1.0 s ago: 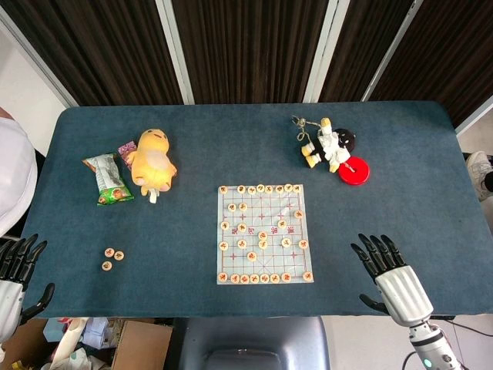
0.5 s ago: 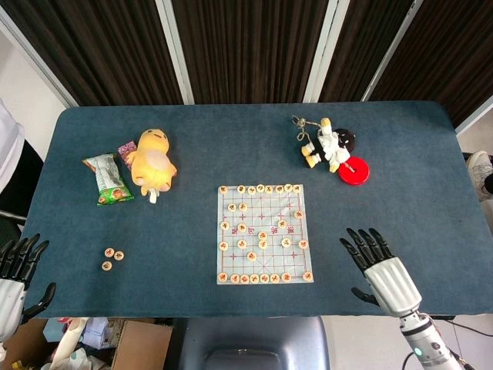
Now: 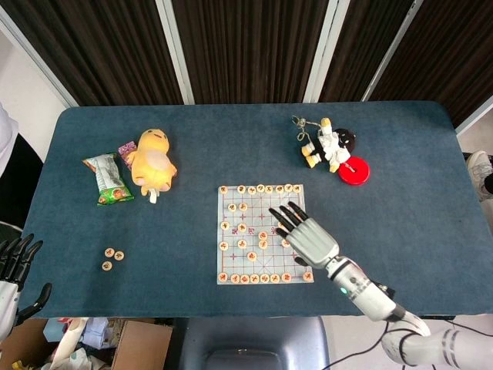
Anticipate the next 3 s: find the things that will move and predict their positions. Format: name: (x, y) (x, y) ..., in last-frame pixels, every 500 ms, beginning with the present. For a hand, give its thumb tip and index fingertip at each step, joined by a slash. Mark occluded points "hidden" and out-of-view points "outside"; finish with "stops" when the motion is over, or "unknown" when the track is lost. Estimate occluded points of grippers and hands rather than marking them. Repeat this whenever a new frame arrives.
round wooden xiangqi piece: (252, 257) (252, 257) (252, 257) (252, 257) (253, 257) (257, 256) (263, 255)
right robot hand: (295, 259)/(277, 230) (269, 262)/(250, 241) (259, 261)/(243, 244) (257, 262)/(241, 246) (256, 261)/(241, 246) (259, 261)/(245, 244) (266, 260)/(252, 243)

